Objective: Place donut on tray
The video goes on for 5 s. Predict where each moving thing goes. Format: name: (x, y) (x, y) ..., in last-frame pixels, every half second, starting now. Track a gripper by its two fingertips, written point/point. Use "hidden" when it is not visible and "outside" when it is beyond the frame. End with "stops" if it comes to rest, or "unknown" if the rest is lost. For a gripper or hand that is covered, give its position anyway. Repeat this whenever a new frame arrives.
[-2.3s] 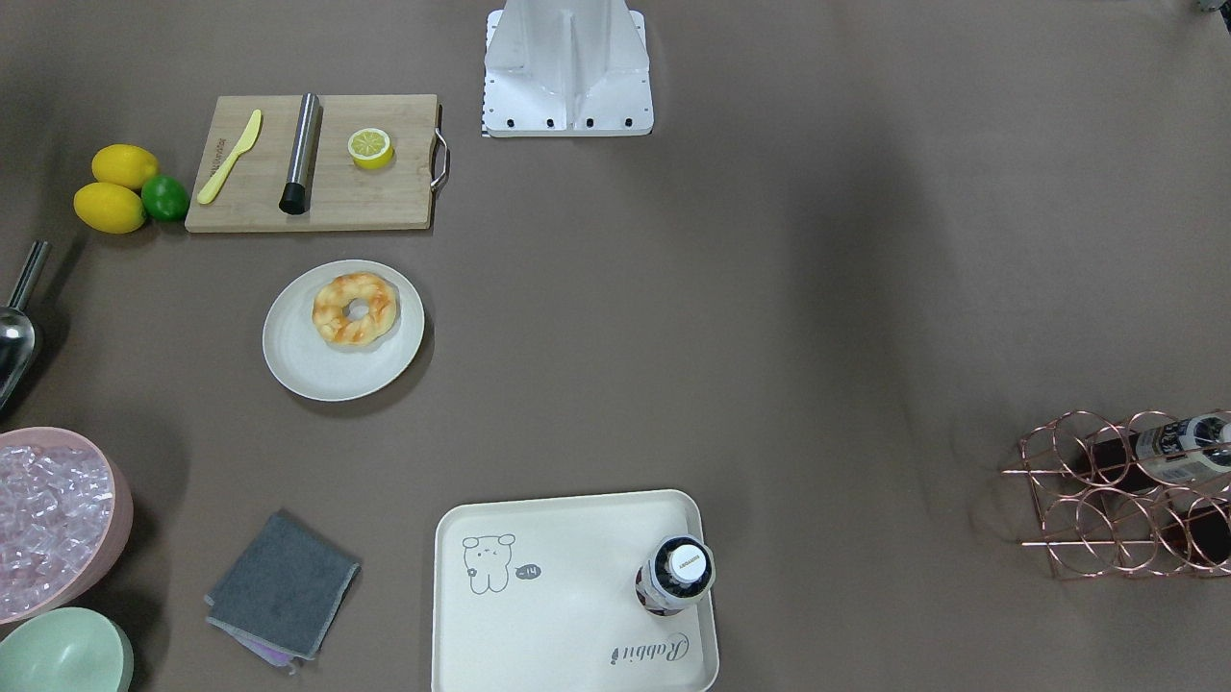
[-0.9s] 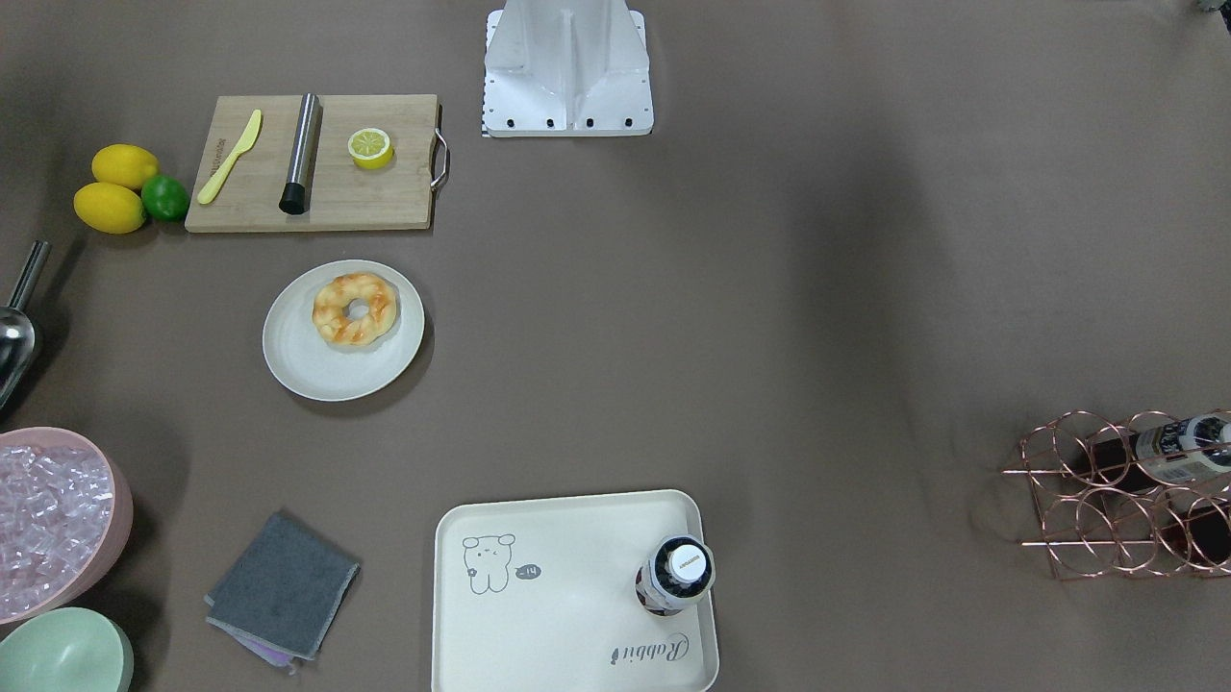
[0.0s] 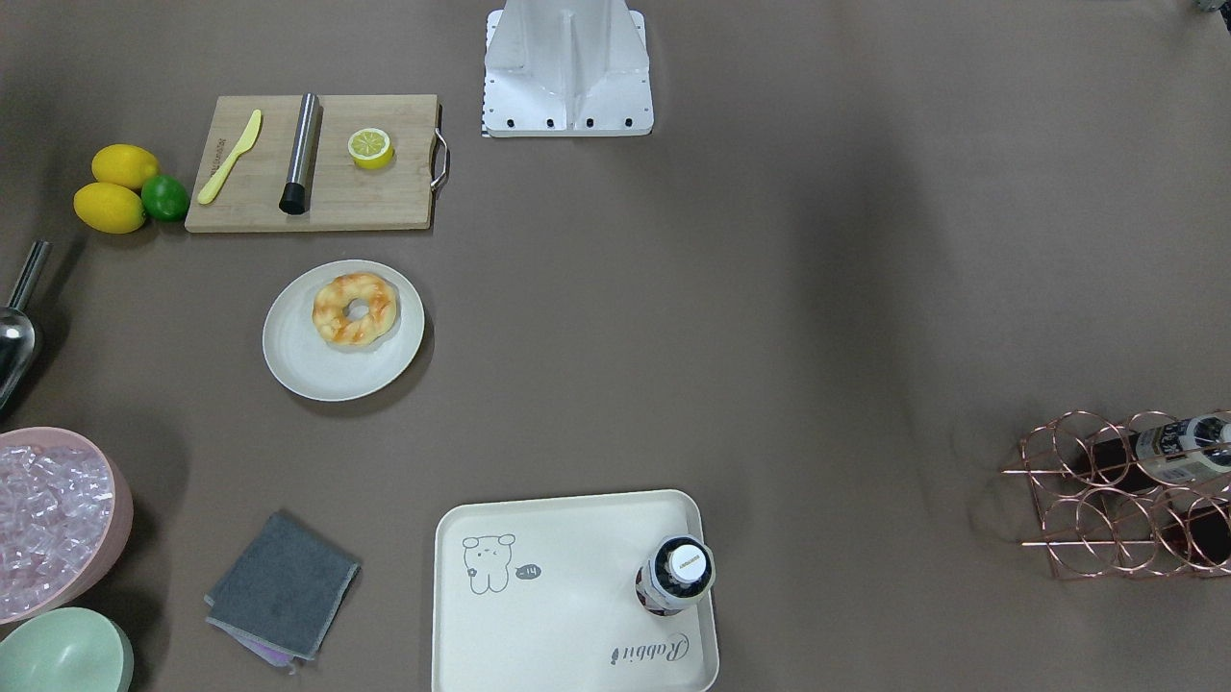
black gripper: outside outside outside outside outside outside outside (199, 299)/(208, 312) (270, 304)/(275, 319) (298, 305)/(301, 319) (314, 304)/(314, 317)

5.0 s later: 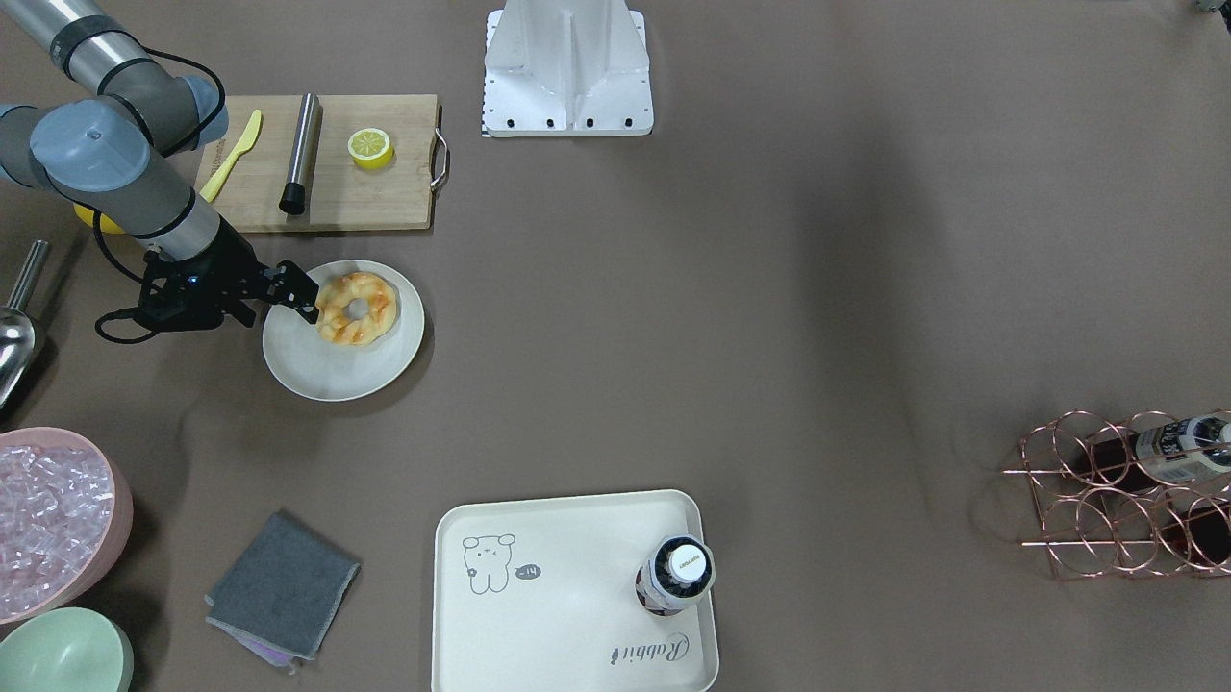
white round plate: (342, 331) (354, 330) (365, 329) (376, 329) (389, 333) (414, 384) (450, 486) (480, 551) (506, 592) (523, 613) (527, 613)
golden donut: (356, 309) (366, 309) (376, 308) (386, 308) (400, 310) (426, 359) (463, 457) (494, 520) (521, 562) (537, 583) (539, 584)
black gripper: (315, 304)/(315, 317) (310, 308)/(311, 318) (305, 312)/(306, 320) (301, 316)/(303, 321) (313, 320)/(315, 326) (335, 368)/(337, 373) (367, 461)/(369, 464) (397, 523)/(399, 523) (426, 565)/(428, 564) (453, 587)/(455, 584) (476, 588)/(476, 582)

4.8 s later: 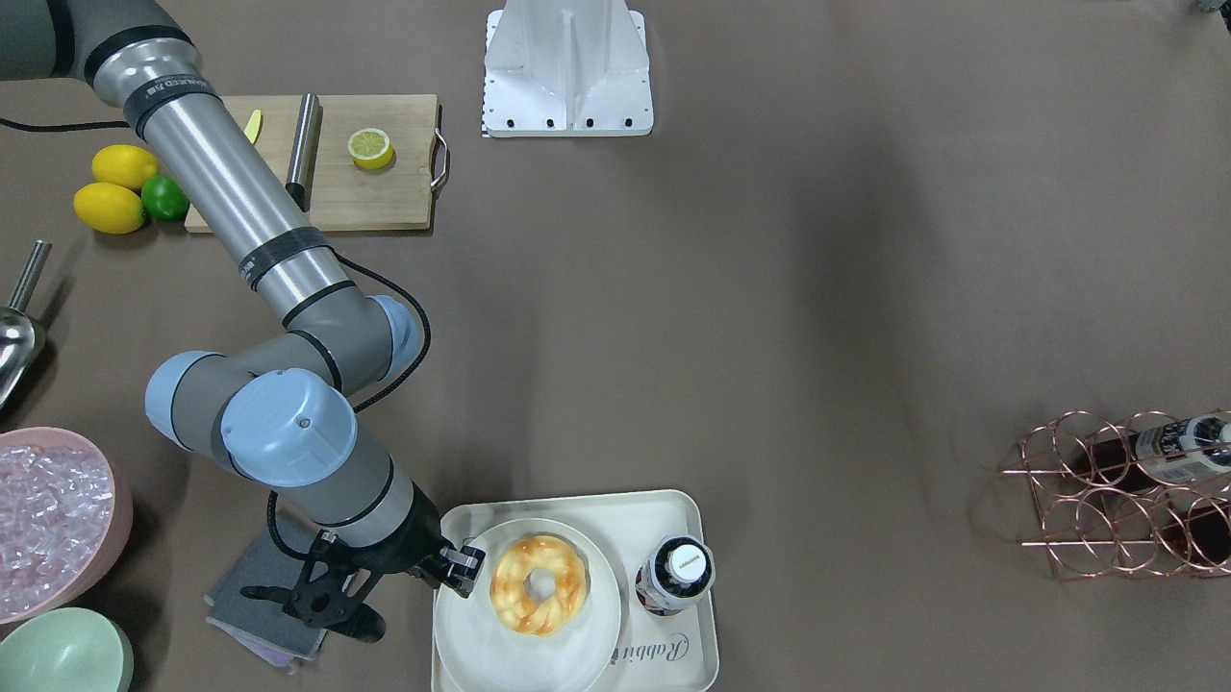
black gripper: (467, 588)/(469, 584) (488, 588)/(485, 580) (468, 552)/(464, 548) (417, 495)/(415, 499) (233, 407)/(238, 416) (138, 361)/(146, 373) outside outside outside outside outside

